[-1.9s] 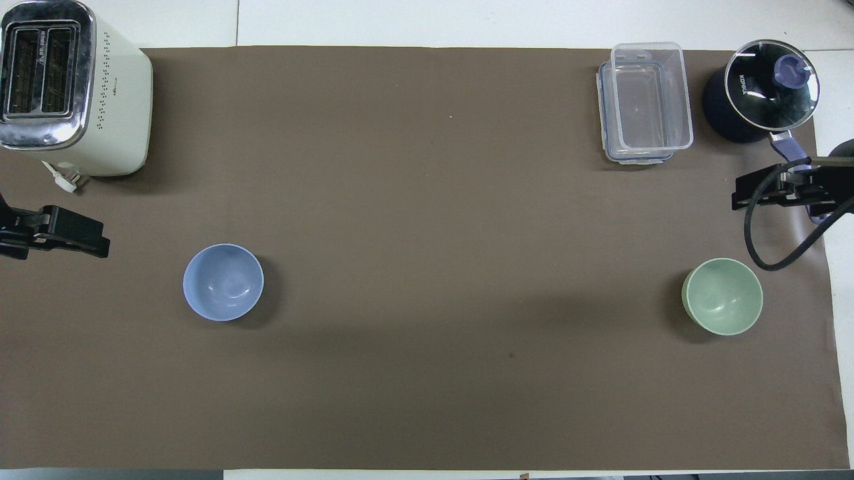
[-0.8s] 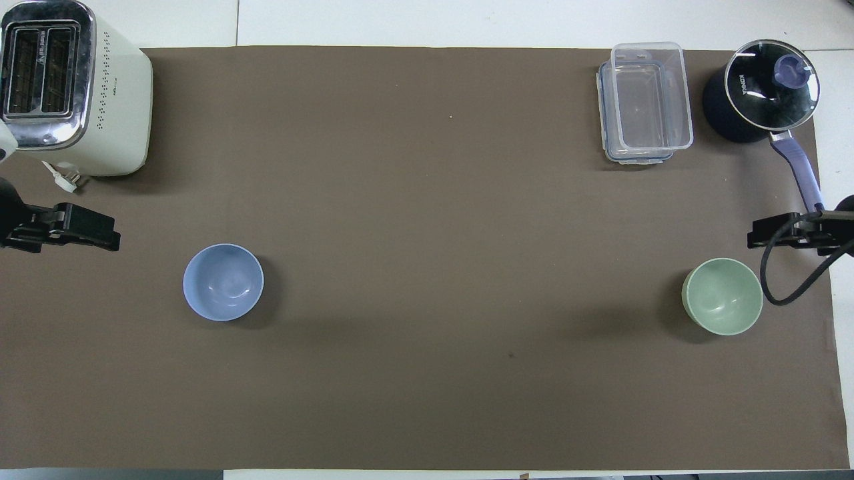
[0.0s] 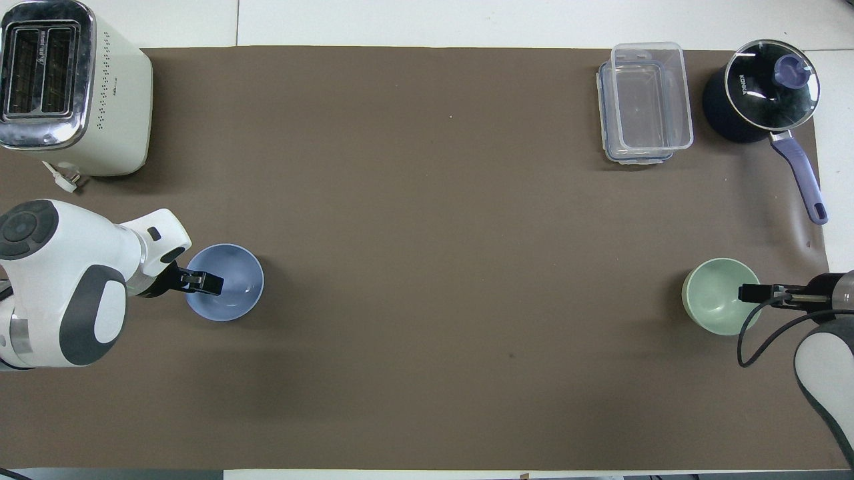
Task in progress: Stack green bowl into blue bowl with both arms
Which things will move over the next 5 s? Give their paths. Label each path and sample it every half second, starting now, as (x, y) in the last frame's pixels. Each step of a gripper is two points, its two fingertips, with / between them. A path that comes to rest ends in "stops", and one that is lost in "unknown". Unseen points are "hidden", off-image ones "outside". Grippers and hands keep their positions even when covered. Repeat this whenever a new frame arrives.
blue bowl: (223, 281) (223, 282) (242, 281) (307, 253) (393, 275) (427, 284) stops
green bowl: (722, 296) (722, 296) (722, 296) (723, 292) (726, 276) (686, 271) (599, 272) (508, 272) (455, 272) (432, 275) (430, 279)
robot's left gripper: (213, 287)/(167, 282) (210, 290)/(179, 285) (194, 281)/(192, 280) (296, 254)/(294, 254) (393, 287)/(391, 287) (390, 272)/(358, 274) (213, 227)/(154, 237) (100, 235)/(27, 241) (89, 237)/(13, 240) (75, 234)/outside (76, 230)/outside
robot's right gripper: (797, 298)/(742, 292) (783, 295)/(733, 294) (778, 298)/(732, 298) (754, 299)/(746, 299) (775, 280)/(772, 280) (721, 270)/(718, 270) (641, 271)/(638, 271) (539, 272)/(537, 272) (485, 273)/(482, 273) (469, 275)/(467, 275) (467, 277)/(464, 277)

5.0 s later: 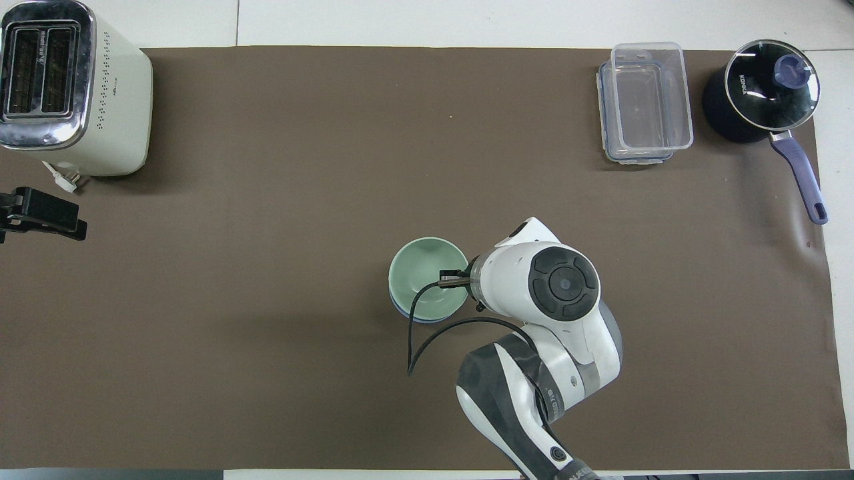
robot's right gripper: (467, 277)/(464, 277) (467, 278)/(465, 278) (455, 284)/(453, 285) (458, 286)/(456, 286) (459, 285)/(457, 285) (462, 283)/(459, 283) (468, 280)/(452, 281) (564, 254)/(510, 250) (694, 236)/(635, 224) (755, 204)/(686, 194) (803, 207)/(729, 197)

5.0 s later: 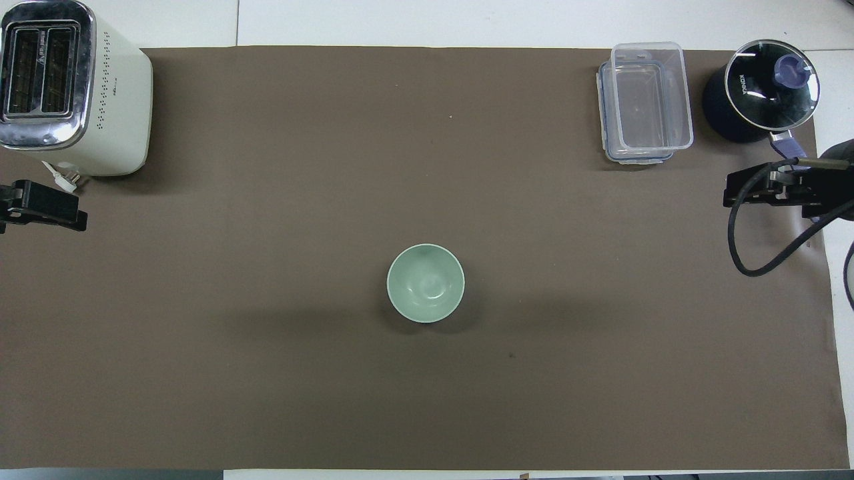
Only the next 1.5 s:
robot's right gripper: (804, 208)/(730, 198) (804, 211)/(730, 201) (818, 222)/(743, 210) (816, 224)/(741, 215)

